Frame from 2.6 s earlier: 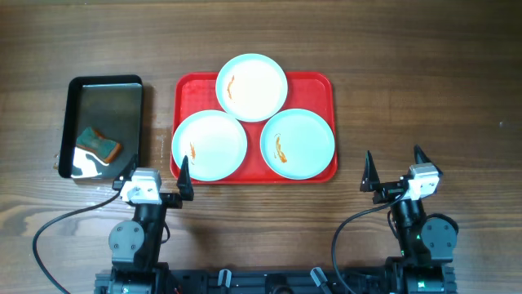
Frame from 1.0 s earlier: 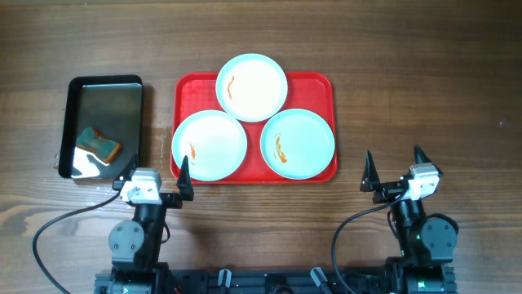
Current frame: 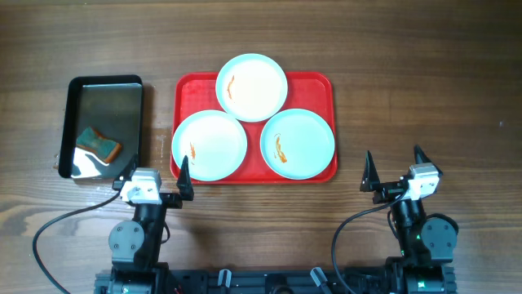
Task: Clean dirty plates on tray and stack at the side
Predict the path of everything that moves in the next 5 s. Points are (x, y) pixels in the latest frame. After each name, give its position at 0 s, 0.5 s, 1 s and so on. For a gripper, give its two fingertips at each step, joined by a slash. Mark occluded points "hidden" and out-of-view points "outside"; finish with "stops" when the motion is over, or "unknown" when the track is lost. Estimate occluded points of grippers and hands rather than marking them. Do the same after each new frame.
green and orange sponge: (98, 145) hidden hidden hidden hidden (98, 145) (102, 145) (103, 144) (105, 144) (57, 89) (82, 110)
robot's left gripper: (140, 154)/(184, 157) (166, 153)/(206, 166) (195, 159)/(224, 197) (126, 109)/(166, 93) (87, 151)/(115, 124) (95, 152)/(113, 132) (108, 158)/(122, 142) (101, 160)/(125, 132) (109, 141)/(109, 140) (56, 87)/(56, 87) (99, 131)/(99, 131)

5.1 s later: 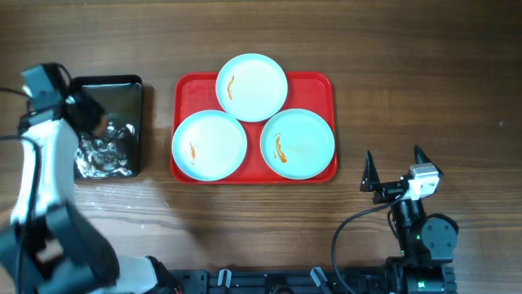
green and orange sponge: (91, 119) (51, 63) (50, 63) (73, 76) (111, 94) (133, 105) (156, 115) (170, 122) stops
robot's left gripper: (88, 116)/(88, 116) (103, 117)/(103, 117) (68, 85)/(68, 85) (48, 52)/(49, 51) (118, 90)/(119, 89) (148, 96)/(148, 96) (179, 111)/(179, 111) (177, 121)/(177, 121) stops
robot's right gripper: (369, 152)/(414, 146) (369, 152)/(414, 146) (369, 152)/(414, 146) (369, 152)/(414, 146) (348, 164)/(378, 148) (343, 149)/(353, 134) (254, 104)/(279, 111) (243, 133)/(263, 136) (239, 123)/(261, 122) (225, 135)/(242, 131) (229, 137)/(247, 131)

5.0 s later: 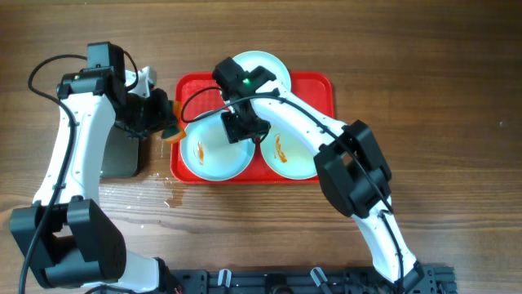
green and orange sponge: (170, 123) (170, 123) (172, 124) (187, 134) (194, 143) (194, 148) (197, 148) (201, 147) (193, 152) stops
light blue plate: (217, 145) (217, 145) (217, 145) (211, 145) stops
robot's left gripper: (176, 121)/(176, 121) (176, 121)/(176, 121) (176, 122)/(177, 122) (192, 134)/(192, 134) (213, 142)/(214, 142) (207, 147)/(207, 147) (181, 149)/(181, 149) (207, 143)/(207, 143) (180, 156)/(180, 156) (188, 151)/(200, 146) (192, 147)/(198, 145)
robot's right gripper: (231, 139)/(247, 134) (239, 129)/(258, 121) (244, 138)/(254, 135) (243, 140)/(243, 140) stops

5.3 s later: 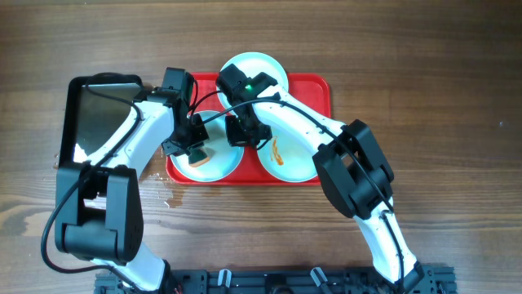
green and orange sponge: (196, 154) (209, 149) (216, 140) (184, 158) (203, 139) (211, 158) hidden hidden hidden hidden hidden
light blue plate: (207, 146) (207, 146) (208, 146) (207, 146) (207, 146) (207, 146) (206, 145) (228, 102) (223, 88) (236, 84) (236, 92)
robot's left gripper: (192, 148)/(198, 146) (209, 145)/(209, 145) (215, 136)/(215, 136) (177, 156)/(177, 156) (201, 134)/(201, 134) (205, 157)/(205, 157) (175, 148)/(175, 148) (178, 140)/(178, 140) stops
robot's right gripper: (242, 144)/(242, 144) (242, 144)/(242, 144) (243, 144)/(243, 144) (242, 144)/(243, 144) (242, 144)/(243, 143) (243, 144)/(243, 144) (241, 143)/(241, 143) (265, 95)/(265, 95) (257, 89)/(257, 89) (264, 83)/(264, 83) (266, 81)/(266, 81)

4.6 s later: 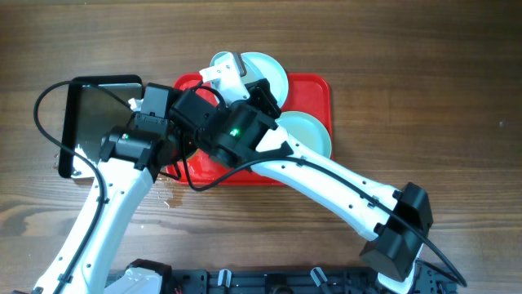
light blue plate: (238, 83) (235, 95) (232, 106) (309, 83) (382, 97) stops
light blue plate: (253, 86) (253, 86) (253, 86) (253, 86) (253, 86) (253, 86) (252, 86) (244, 96) (215, 128) (212, 136) (214, 140)
robot's left gripper: (180, 142)/(180, 142) (180, 142)/(180, 142) (181, 142)/(181, 141) (181, 141)/(181, 141) (181, 141)/(181, 141) (181, 140)/(181, 140) (183, 139)/(183, 139) (183, 139)/(183, 139) (183, 136)/(183, 136) (183, 135)/(183, 135) (199, 132)/(199, 132)
robot's right gripper: (265, 82)/(265, 82) (265, 82)/(265, 81) (259, 90)/(259, 90) (362, 72)/(362, 72) (412, 107)/(426, 117) (307, 66)/(343, 71) (275, 82)/(290, 82) (279, 93)/(280, 93) (241, 125)/(241, 125) (246, 129)/(247, 129) (247, 139)/(248, 139)

